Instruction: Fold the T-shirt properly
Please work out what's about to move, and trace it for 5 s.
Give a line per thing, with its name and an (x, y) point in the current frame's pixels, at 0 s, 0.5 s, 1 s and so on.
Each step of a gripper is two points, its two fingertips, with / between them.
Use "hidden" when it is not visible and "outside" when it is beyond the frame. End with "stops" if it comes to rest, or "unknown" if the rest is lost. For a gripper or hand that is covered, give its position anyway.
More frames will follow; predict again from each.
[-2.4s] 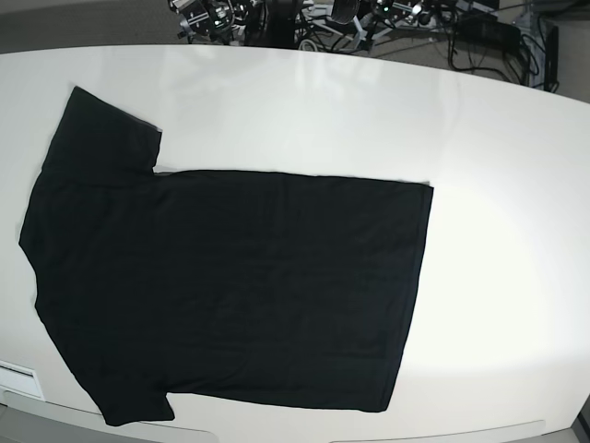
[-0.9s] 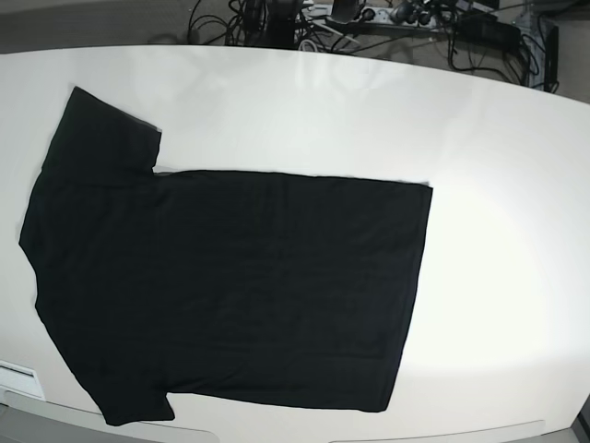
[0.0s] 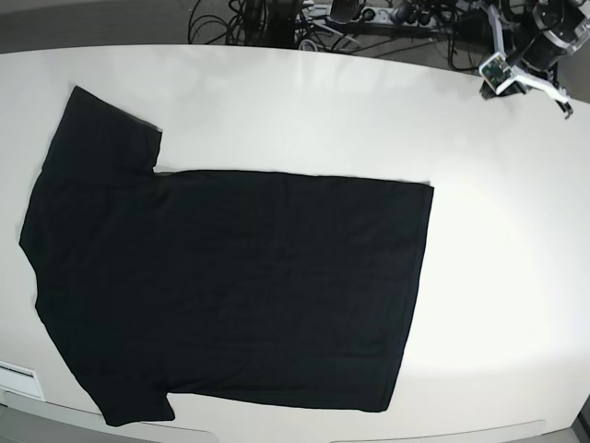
black T-shirt: (213, 274) (213, 274) (213, 274) (212, 274) (211, 275) (213, 276) (219, 259) (224, 223) (229, 187) (231, 198) (231, 218)
robot's left gripper: (478, 91)/(478, 91) (441, 140)/(441, 140) (408, 171)/(406, 139) (391, 191)/(395, 162) (394, 182)/(394, 181) (406, 175)/(406, 174) (415, 167)/(415, 166) (449, 137)/(449, 136) (456, 82)/(456, 81) (424, 131)/(424, 130) (444, 206)/(444, 205)
robot's right gripper: outside (175, 81)/(173, 82) (166, 101)/(165, 102) (166, 101)/(164, 102) (135, 113)/(102, 130) (124, 112)/(96, 128) (101, 121)/(98, 123) (82, 71)/(79, 73) (80, 25)/(77, 27) (70, 127)/(67, 128) (75, 160)/(72, 162)

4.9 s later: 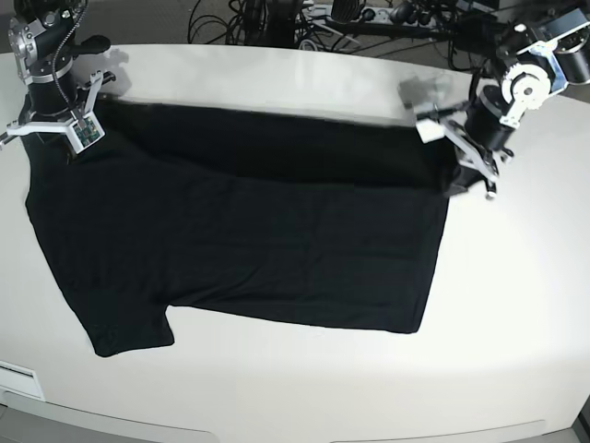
black T-shirt: (231, 217) (231, 221) (231, 221) (231, 220) (232, 214) (235, 186) (236, 163) (238, 148) stops
robot's left gripper: (438, 190)/(438, 189) (441, 207)/(441, 206) (438, 237)/(434, 228) (413, 234)/(412, 233) (395, 190)/(395, 189) (404, 126)/(404, 126) (408, 123)/(407, 123) (407, 110)/(407, 109) (438, 151)/(437, 151) (484, 243)/(484, 243) (491, 259)/(465, 260)
robot's right gripper: (75, 160)/(72, 162) (75, 181)/(72, 183) (80, 204)/(60, 212) (89, 194)/(87, 195) (83, 148)/(82, 149) (81, 109)/(80, 109) (95, 75)/(94, 76) (93, 85)/(92, 86) (72, 96)/(70, 96) (41, 137)/(40, 137) (43, 139)/(41, 140)

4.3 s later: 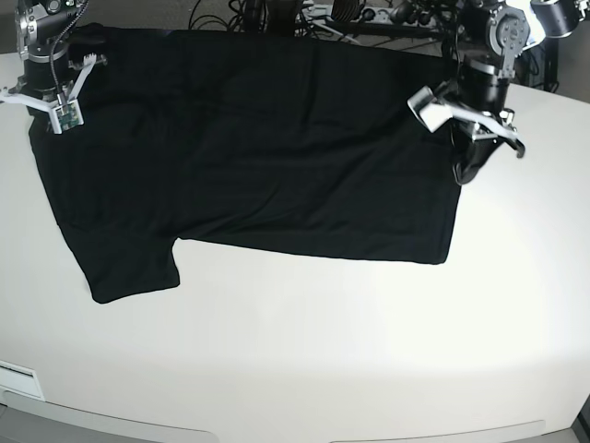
black T-shirt: (240, 150) (240, 150) (240, 150) (240, 150) (240, 150) (240, 150) (240, 150) (240, 150) (250, 152) (259, 146) (270, 131)
robot's left gripper: (458, 186)/(457, 186) (517, 274)/(489, 270) (459, 261)/(437, 263) (408, 252)/(407, 252) (404, 246)/(403, 246) (405, 244)/(404, 244) (405, 244)/(404, 244) (398, 246)/(397, 245) (406, 283)/(405, 282) (435, 278)/(435, 277) (421, 237)/(421, 237)
robot's right gripper: (49, 131)/(47, 132) (41, 137)/(40, 137) (43, 139)/(42, 139) (43, 149)/(39, 150) (61, 258)/(34, 260) (73, 275)/(57, 269) (103, 276)/(88, 269) (113, 275)/(112, 275) (105, 253)/(103, 254) (95, 226)/(93, 228) (80, 179)/(78, 181)

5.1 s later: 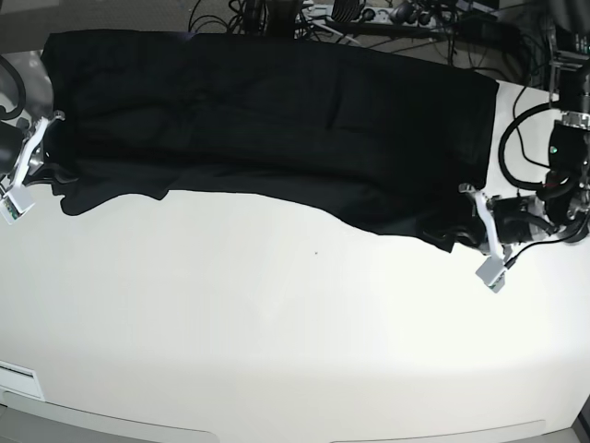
black T-shirt: (272, 127) (271, 125) (269, 123) (268, 121) (268, 119) (271, 115) (288, 120) (288, 120) (288, 121) (268, 134) (245, 140)
robot's left gripper: (424, 234)/(424, 233) (445, 209)/(445, 208) (444, 182)/(443, 181) (449, 211)/(449, 210) (449, 201)/(449, 200) (465, 143)/(451, 123) (479, 166)/(461, 149) (483, 213)/(464, 196) (500, 240)/(478, 224) (512, 251)/(489, 237) (513, 249)/(488, 244)
robot's right gripper: (80, 179)/(78, 181) (86, 166)/(84, 167) (85, 157)/(83, 159) (91, 159)/(90, 161) (94, 146)/(92, 148) (105, 137)/(91, 151) (105, 161)/(90, 173) (154, 155)/(153, 156) (150, 132)/(149, 132) (111, 153)/(109, 153) (61, 165)/(59, 165)

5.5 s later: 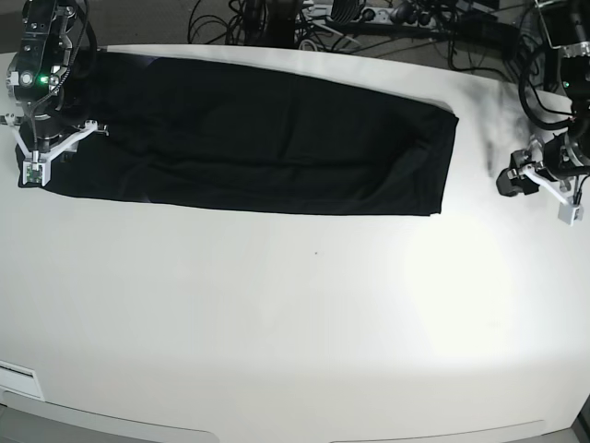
black T-shirt: (232, 138) (231, 138) (230, 138) (230, 138) (255, 144) (271, 148) (268, 152) (243, 153) (205, 150) stops
robot's left gripper: (518, 188)/(496, 194) (456, 177)/(437, 180) (398, 163)/(382, 161) (388, 164)/(386, 163) (417, 174)/(415, 173) (444, 183)/(442, 182) (432, 182)/(431, 181) (361, 180)/(359, 178) (270, 159)/(269, 156) (249, 178)/(235, 153) (255, 176)/(254, 175)
robot's right gripper: (71, 165)/(54, 163) (71, 166)/(54, 163) (71, 167)/(54, 164) (73, 171)/(56, 169) (94, 176)/(93, 176) (110, 156)/(108, 156) (119, 150)/(118, 150) (120, 149)/(119, 149) (121, 148)/(119, 148) (134, 145)/(123, 147) (135, 144)/(123, 146)

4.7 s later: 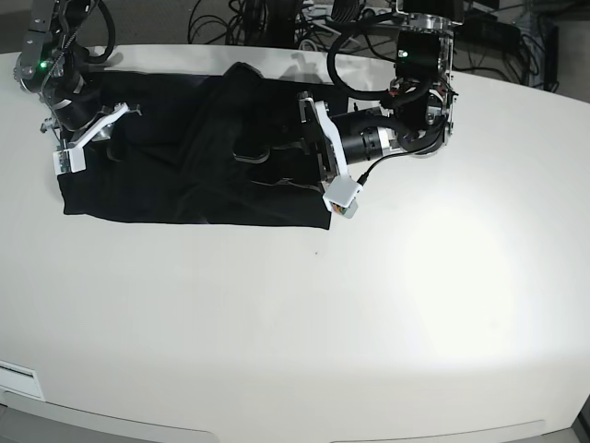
black T-shirt: (203, 150) (203, 150) (212, 151) (218, 151) (223, 153) (208, 154) (153, 160) (134, 175) (166, 174) (190, 176) (203, 165)
robot's left gripper: (249, 178)/(235, 153) (270, 179)/(269, 178) (283, 170)/(283, 170) (300, 173)/(300, 172) (300, 173)/(299, 172) (289, 160)/(289, 159) (333, 196)/(322, 186) (337, 174)/(327, 164) (335, 172)/(325, 163) (333, 174)/(323, 165) (326, 171)/(326, 170)
robot's right gripper: (134, 145)/(123, 147) (135, 145)/(124, 147) (100, 183)/(69, 188) (98, 145)/(79, 140) (126, 157)/(111, 155) (125, 164)/(122, 164) (37, 193)/(32, 194) (91, 205)/(84, 208) (141, 195)/(135, 198) (256, 150)/(224, 187) (168, 222)/(167, 223)

